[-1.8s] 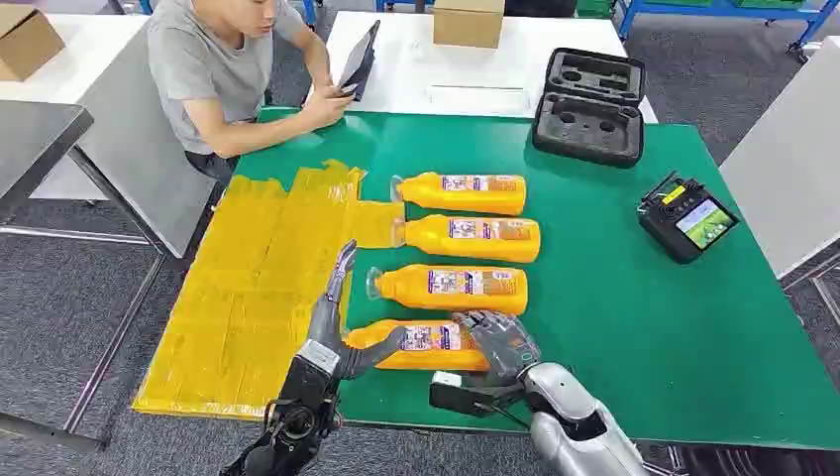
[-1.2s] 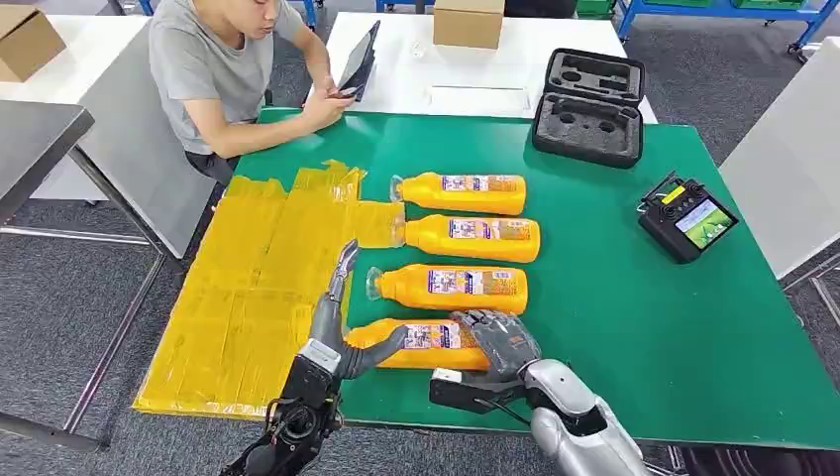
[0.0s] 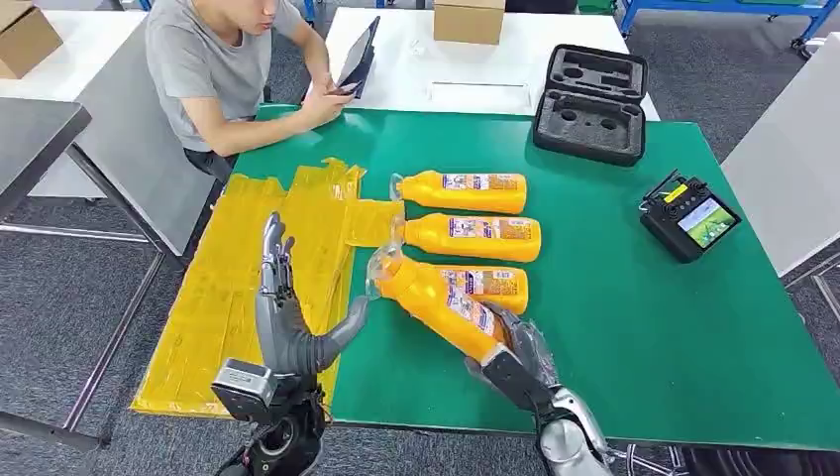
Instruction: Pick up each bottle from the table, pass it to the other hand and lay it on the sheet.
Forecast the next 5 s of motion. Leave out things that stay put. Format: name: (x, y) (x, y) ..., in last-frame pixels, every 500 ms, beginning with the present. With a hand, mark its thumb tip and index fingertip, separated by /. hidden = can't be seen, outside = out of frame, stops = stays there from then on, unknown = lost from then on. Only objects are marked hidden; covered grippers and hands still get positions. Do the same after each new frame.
orange bottle with clear cap: (445, 308) (456, 299) (456, 281) (444, 263) (391, 292) (398, 297) (414, 300) (428, 297) (428, 276) (414, 275) (394, 295)
left robot hand: (364, 298)/(274, 214) (365, 305)/(281, 221) (388, 332)/(331, 247) (413, 358)/(377, 270) (408, 341)/(357, 263) (403, 335)/(354, 260) (403, 335)/(357, 258) (405, 337)/(363, 258) (411, 350)/(375, 264) (412, 346)/(374, 262) (411, 339)/(374, 259)
right robot hand: (467, 360)/(483, 302) (472, 349)/(492, 294) (464, 333)/(491, 276) (445, 317)/(478, 256) (417, 342)/(432, 272) (420, 346)/(434, 275) (435, 345)/(451, 278) (447, 341)/(464, 277) (446, 326)/(462, 261) (428, 328)/(447, 262) (413, 351)/(429, 278)

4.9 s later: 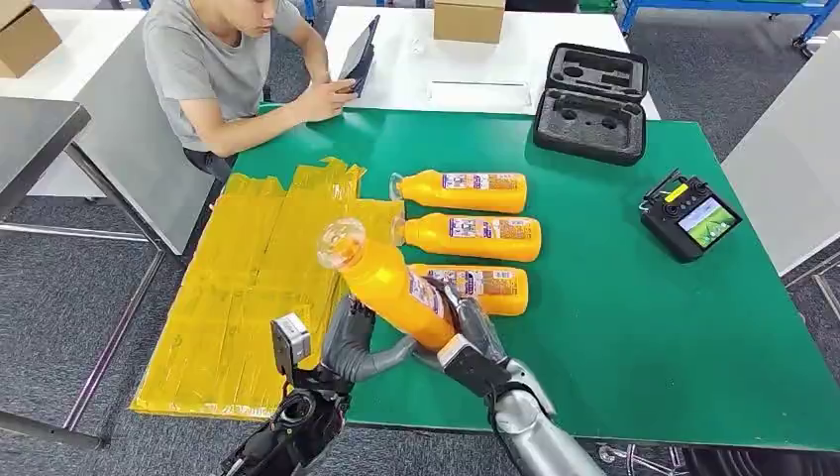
orange bottle with clear cap: (395, 293) (388, 303) (385, 306) (388, 306) (390, 307) (390, 307) (388, 303) (385, 296) (383, 288) (378, 288) (360, 283)
left robot hand: (412, 339)/(373, 260) (408, 337)/(377, 253) (407, 335)/(382, 252) (406, 338)/(382, 252) (405, 338)/(382, 254) (405, 334)/(382, 260) (404, 328)/(378, 260) (403, 320)/(371, 257) (402, 312)/(364, 254) (392, 316)/(375, 255) (373, 312)/(367, 252)
right robot hand: (415, 350)/(430, 276) (408, 358)/(421, 286) (406, 359)/(419, 290) (406, 358)/(421, 291) (406, 358)/(421, 290) (406, 358)/(420, 290) (407, 358)/(424, 285) (409, 358)/(430, 278) (412, 359)/(436, 271) stops

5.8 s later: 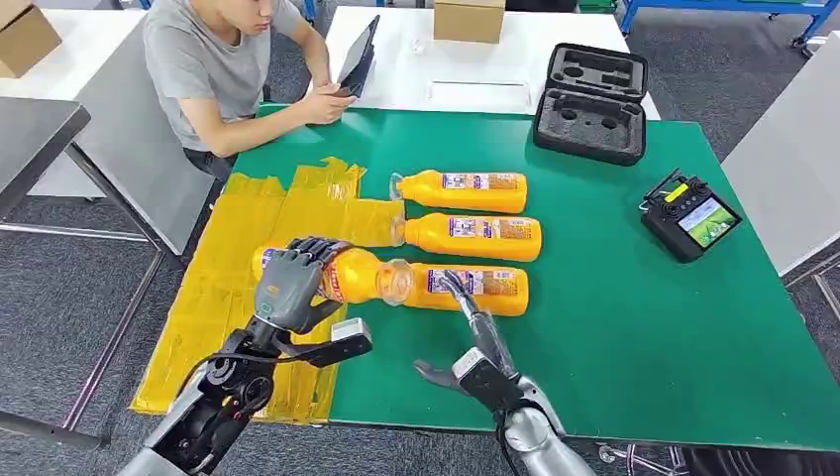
orange bottle with clear cap: (328, 274) (304, 271) (291, 283) (283, 292) (280, 302) (285, 316) (293, 327) (298, 318) (304, 309) (308, 302) (308, 302)
left robot hand: (340, 301)/(346, 245) (322, 296)/(327, 242) (310, 308)/(316, 254) (301, 316)/(309, 264) (296, 326)/(307, 275) (297, 340)/(314, 291) (303, 353)/(326, 305) (317, 348)/(340, 297) (330, 344)/(355, 290) (344, 340)/(364, 280) (358, 335)/(350, 258)

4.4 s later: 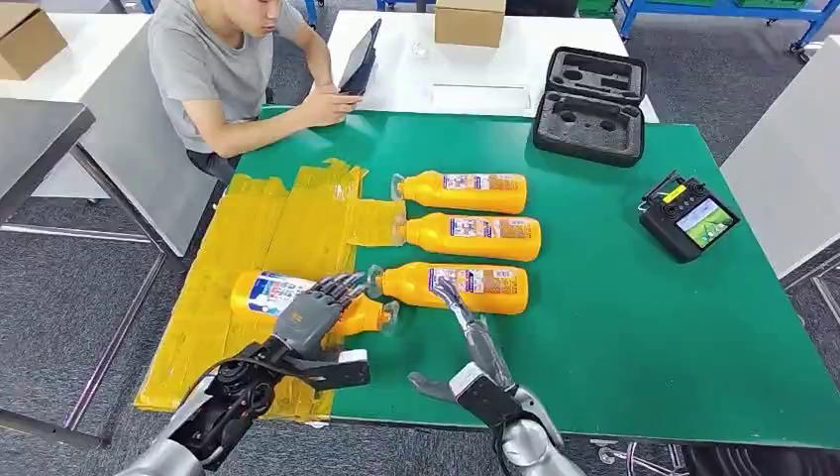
orange bottle with clear cap: (308, 302) (308, 302) (308, 302) (308, 302) (308, 302) (308, 302) (290, 300) (272, 297) (273, 216) (287, 180) (290, 178)
left robot hand: (341, 341)/(366, 284) (355, 336)/(353, 262) (368, 331)/(340, 241) (379, 326)/(332, 229) (386, 320)/(334, 234) (392, 313)/(335, 239) (389, 320)/(330, 238) (385, 326)/(325, 237) stops
right robot hand: (411, 376)/(440, 280) (410, 368)/(443, 272) (409, 360)/(446, 264) (425, 350)/(476, 260) (469, 339)/(548, 262) (512, 327)/(620, 264) (522, 332)/(627, 273) (533, 337)/(634, 282) (539, 344)/(636, 289) (539, 347)/(635, 293) (537, 349)/(629, 294)
human hand on the left: (340, 89)/(362, 99) (340, 89)/(362, 99) (340, 89)/(361, 99) (341, 91)/(360, 100) (342, 94)/(358, 104) (344, 97)/(356, 108) (301, 166)/(299, 182) (257, 234)/(243, 256) (236, 196)/(219, 217) (267, 115)/(272, 122) (341, 194)/(336, 214)

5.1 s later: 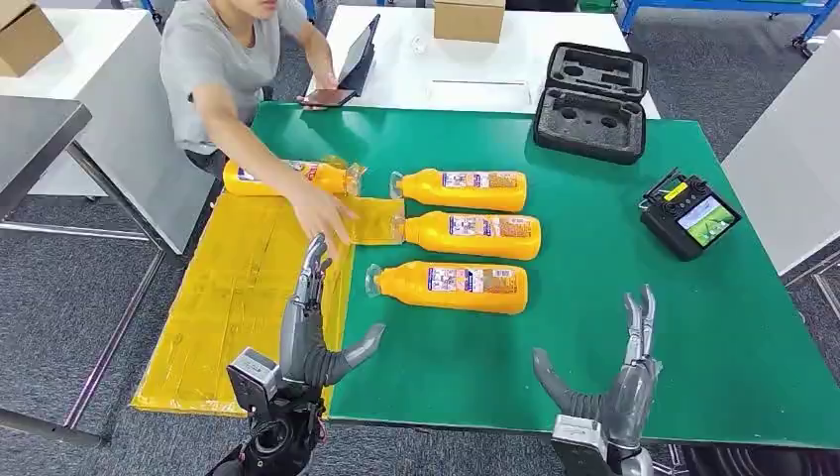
orange bottle with clear cap: (290, 178) (287, 180) (298, 167) (302, 148) (301, 166) stops
orange bottle with clear cap: (453, 288) (461, 324) (465, 338) (465, 341) (465, 341) (465, 341) (466, 336) (467, 333) (467, 331) (466, 325) (464, 319)
left robot hand: (382, 325)/(322, 235) (382, 325)/(321, 235) (385, 318)/(320, 234) (386, 318)/(322, 235) (386, 319)/(326, 231) (387, 318)/(330, 225) (390, 318)/(336, 220) (393, 317)/(339, 217) (393, 315)/(340, 217) (391, 312)/(339, 216) (388, 310)/(332, 214)
right robot hand: (537, 350)/(627, 295) (533, 352)/(617, 293) (521, 349)/(596, 287) (503, 366)/(560, 296) (501, 378)/(536, 306) (505, 379)/(539, 299) (515, 370)/(541, 292) (516, 364)/(535, 290) (513, 361)/(526, 296) (511, 358)/(520, 300) (510, 355)/(519, 298)
human hand on the left: (357, 217)/(349, 242) (393, 283)/(393, 304) (380, 206)/(371, 229) (339, 132)/(321, 155) (327, 149)/(312, 174) (320, 154)/(317, 172) (354, 118)/(360, 128) (359, 104)/(368, 112) stops

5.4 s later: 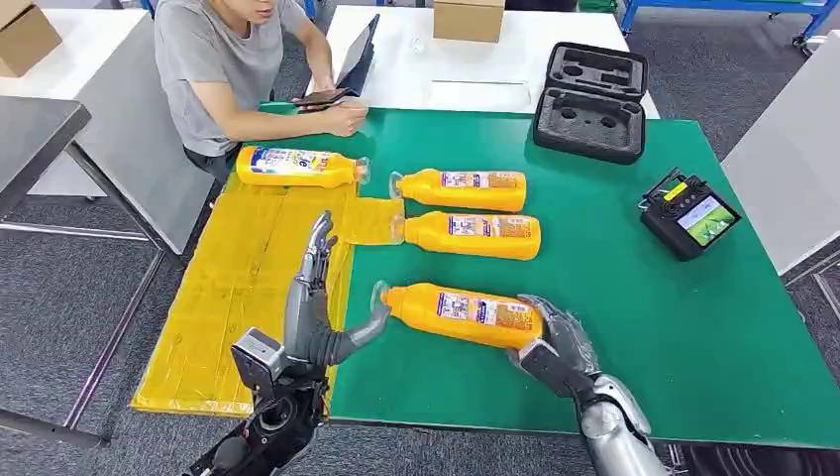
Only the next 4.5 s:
orange bottle with clear cap: (462, 314) (467, 297) (467, 297) (468, 282) (469, 266) (470, 251) (428, 264) (389, 289) (367, 301) (364, 292)
left robot hand: (386, 308)/(327, 213) (387, 304)/(324, 210) (385, 305)/(323, 210) (378, 305)/(321, 218) (371, 306)/(319, 225) (365, 306)/(316, 233) (373, 326)/(336, 247) (379, 333)/(347, 251) (383, 334)/(353, 249) (377, 326)/(348, 258)
right robot hand: (509, 352)/(518, 296) (511, 345)/(528, 287) (511, 345)/(528, 288) (512, 335)/(532, 276) (514, 325)/(536, 263) (516, 316)/(541, 251) (482, 322)/(502, 256) (454, 339)/(466, 272) (436, 348)/(444, 281) (434, 352)/(458, 267)
human hand on the left: (358, 104)/(367, 112) (357, 105)/(366, 113) (344, 91)/(361, 95) (342, 92)/(357, 97) (340, 93)/(354, 100) stops
human hand on the right: (333, 89)/(306, 107) (335, 88)/(307, 107) (336, 83)/(315, 99) (335, 83)/(325, 97) (334, 83)/(334, 95) (333, 83)/(344, 93) stops

